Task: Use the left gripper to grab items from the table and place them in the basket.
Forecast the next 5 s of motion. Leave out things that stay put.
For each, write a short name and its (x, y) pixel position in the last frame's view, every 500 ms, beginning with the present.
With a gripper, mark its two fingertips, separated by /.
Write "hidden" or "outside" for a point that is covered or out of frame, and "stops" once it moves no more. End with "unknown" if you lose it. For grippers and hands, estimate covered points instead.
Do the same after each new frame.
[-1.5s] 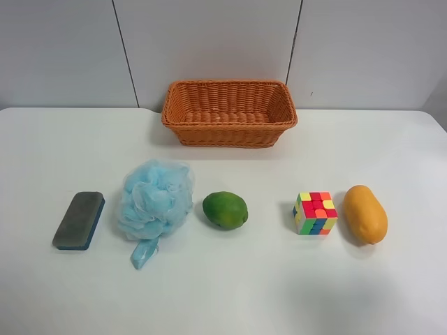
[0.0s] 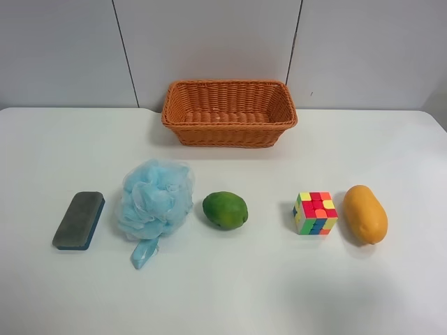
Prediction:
blue mesh bath sponge: (155, 203) (155, 203) (155, 203) (157, 205) (158, 166) (158, 104) (161, 48) (195, 67) (229, 87) (237, 93) (244, 102)
black robot gripper: outside (95, 180)/(101, 167) (149, 194)/(156, 182) (178, 213)/(184, 196) (169, 181)/(177, 161) (154, 119)/(166, 102) (143, 63)/(160, 49) (189, 81)/(200, 69) (235, 100)/(239, 89) (243, 103)/(247, 91) (240, 98)/(244, 82)

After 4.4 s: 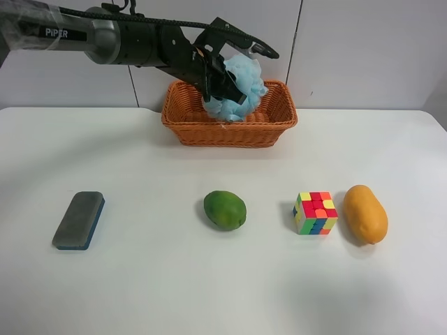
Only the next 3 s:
blue mesh bath sponge: (235, 89) (241, 101) (250, 105) stops
black robot gripper: (242, 103)/(246, 92) (245, 105)/(249, 87) (225, 75)/(229, 67) outside outside outside outside

